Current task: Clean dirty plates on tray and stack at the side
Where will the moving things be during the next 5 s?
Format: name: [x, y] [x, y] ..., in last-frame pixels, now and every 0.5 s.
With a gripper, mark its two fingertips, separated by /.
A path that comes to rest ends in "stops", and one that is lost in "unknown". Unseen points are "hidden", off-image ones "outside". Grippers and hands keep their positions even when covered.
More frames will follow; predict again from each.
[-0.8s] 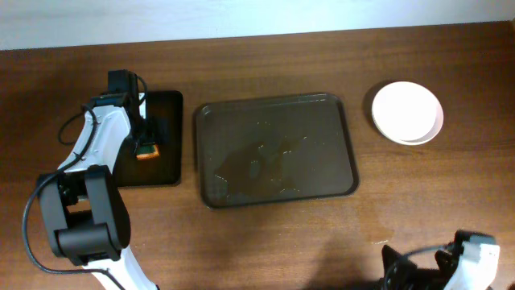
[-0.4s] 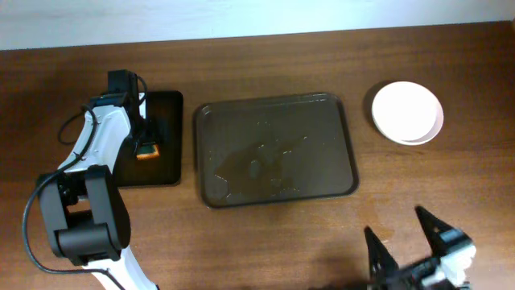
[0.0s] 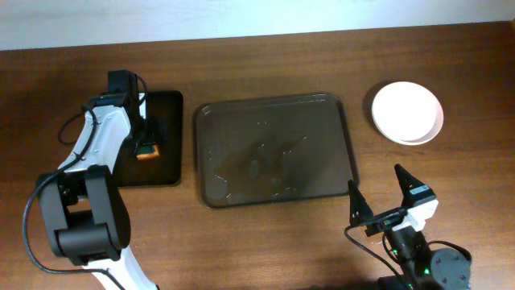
robot's left gripper: [126, 144]/[163, 138] [126, 144]/[163, 138] [126, 144]/[163, 138] [126, 144]/[163, 138] [126, 144]/[163, 138] [126, 144]/[163, 139] [128, 148]/[164, 143] [110, 122]/[150, 115] [105, 186]/[149, 177] [90, 181]/[139, 171] [89, 186]/[139, 175]
robot's right gripper: [351, 182]/[394, 166] [359, 169]/[405, 158] [357, 169]/[402, 160] [354, 176]/[395, 170] stops

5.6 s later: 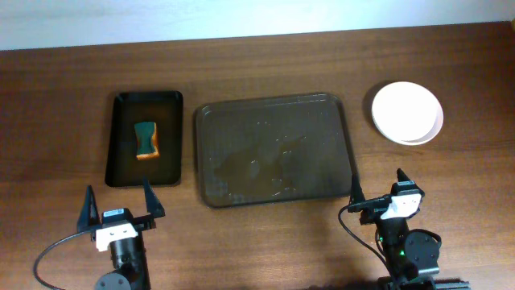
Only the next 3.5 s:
robot's left gripper: [91, 186]/[142, 176] [121, 188]/[167, 189] [112, 193]/[157, 187] [102, 197]/[147, 186] stops

